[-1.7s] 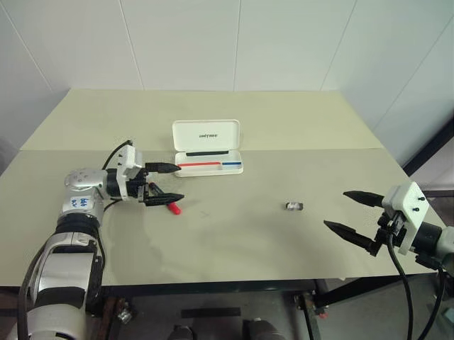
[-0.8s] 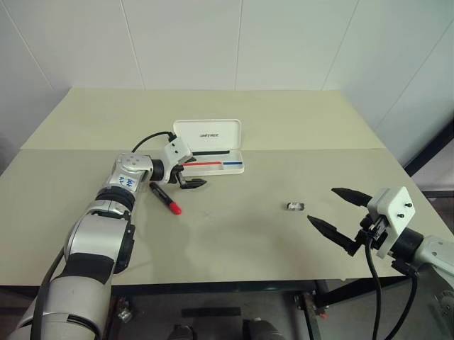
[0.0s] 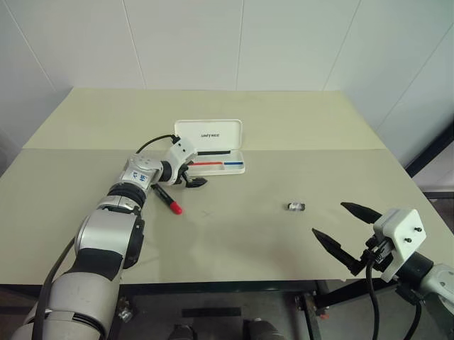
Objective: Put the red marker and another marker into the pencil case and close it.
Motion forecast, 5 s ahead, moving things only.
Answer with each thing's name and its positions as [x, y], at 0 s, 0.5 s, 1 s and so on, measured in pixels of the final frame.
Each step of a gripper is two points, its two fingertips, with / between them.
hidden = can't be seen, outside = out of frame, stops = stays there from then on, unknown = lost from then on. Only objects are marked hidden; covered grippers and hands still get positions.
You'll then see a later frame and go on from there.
white pencil case: [209, 147] [203, 146] [204, 144] [226, 146] [229, 184] [235, 195] [230, 197] stops
left gripper: [195, 162]/[208, 181] [198, 168]/[205, 178] [204, 172]/[207, 175] [216, 177]/[218, 181] [209, 212]/[211, 217] [216, 223]/[217, 229] [217, 221]/[216, 239] [203, 203]/[209, 232] [159, 187]/[184, 201] [143, 188]/[172, 191] [148, 187]/[173, 188]
right gripper: [340, 203]/[311, 229] [340, 201]/[311, 227] [340, 199]/[312, 225] [339, 196]/[312, 222] [336, 192]/[312, 219] [331, 193]/[308, 220] [328, 194]/[306, 221] [319, 190]/[300, 217] [303, 186]/[291, 214] stops

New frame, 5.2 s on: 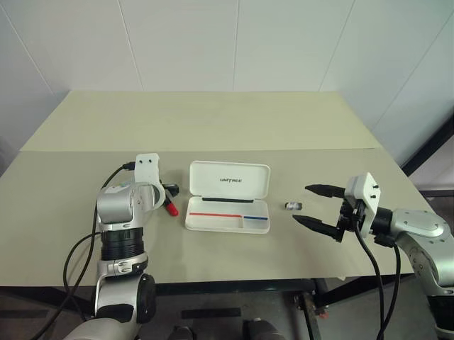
red and black marker: [166, 200] [155, 201] [167, 180] [203, 174] [228, 197] [230, 201] [227, 210] stops
left gripper: [148, 189]/[170, 189] [148, 193]/[161, 193] [172, 171]/[179, 175] [219, 166]/[221, 175] [245, 194]/[244, 203] [248, 194]/[246, 208] [246, 186]/[244, 213] [212, 168]/[216, 196] [151, 160]/[166, 179] [132, 172]/[147, 189] [133, 172]/[147, 188]
right gripper: [304, 187]/[292, 216] [306, 187]/[293, 216] [315, 189]/[302, 218] [324, 193]/[309, 222] [329, 202]/[311, 229] [335, 205]/[315, 232] [334, 202]/[314, 230] [326, 198]/[309, 226] [321, 193]/[306, 222] [322, 198]/[306, 226] [325, 198]/[309, 227]

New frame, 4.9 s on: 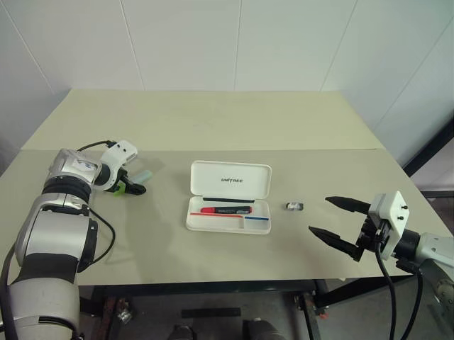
pale blue marker with green cap: [131, 183] [141, 169] [151, 156] [172, 155] [192, 178] [211, 202] [217, 217] [216, 220] [217, 218] [215, 217] [212, 217]
left gripper: [131, 174]/[146, 191] [140, 163]/[153, 176] [149, 152]/[159, 161] [170, 150]/[177, 160] [190, 173]/[195, 185] [211, 196]/[212, 209] [216, 209]/[217, 224] [217, 211]/[217, 231] [223, 207]/[222, 233] [218, 201]/[217, 231] [199, 195]/[196, 226]
right gripper: [325, 198]/[309, 227] [326, 198]/[309, 226] [327, 197]/[310, 226] [327, 197]/[312, 227] [324, 200]/[313, 233] [322, 202]/[314, 239] [321, 204]/[314, 240] [322, 203]/[314, 239] [321, 199]/[311, 234] [314, 196]/[303, 227] [298, 194]/[290, 221]

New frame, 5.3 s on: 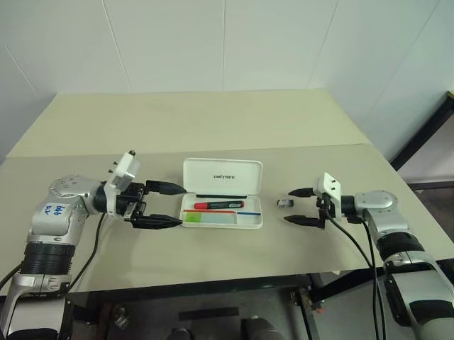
white pencil case: [222, 193] [220, 193] [217, 194] [216, 195] [216, 195] [216, 195] [219, 195] [224, 194] [227, 193] [229, 195] [231, 197]
small black and white eraser: [285, 203] [282, 203] [281, 205] [269, 207] [253, 211] [247, 218] [249, 220] [254, 221] [256, 221] stops
left gripper: [187, 191]/[183, 222] [172, 193]/[167, 225] [177, 192]/[172, 225] [179, 195]/[173, 227] [182, 197]/[176, 228] [184, 198]/[179, 229] [185, 188]/[183, 218] [186, 173]/[185, 194] [187, 169]/[187, 172] [195, 166]/[195, 169] [205, 165]/[205, 169]
right gripper: [288, 193]/[283, 217] [284, 198]/[279, 216] [283, 204]/[281, 210] [272, 205]/[270, 211] [256, 209]/[254, 216] [248, 206]/[248, 223] [254, 187]/[252, 217] [275, 171]/[267, 205] [301, 180]/[289, 211] [307, 183]/[294, 213] [310, 185]/[296, 216]

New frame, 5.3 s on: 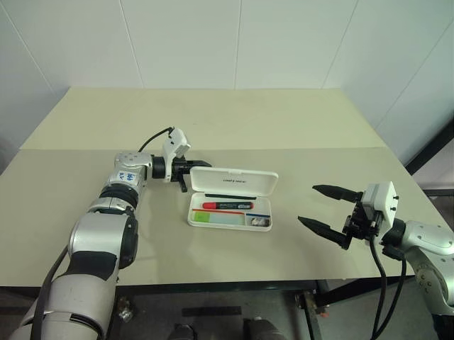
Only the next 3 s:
white pencil case: [232, 198] [232, 209] stops
left gripper: [211, 165]/[211, 169] [215, 189]/[215, 192] [220, 201]/[218, 204] [229, 195]/[228, 199] [217, 179]/[216, 182] [202, 177]/[201, 196] [194, 176]/[192, 204]
right gripper: [312, 187]/[297, 217] [316, 183]/[301, 214] [317, 183]/[302, 214] [314, 187]/[302, 220] [319, 187]/[314, 220] [316, 186]/[314, 220] [323, 186]/[320, 219]

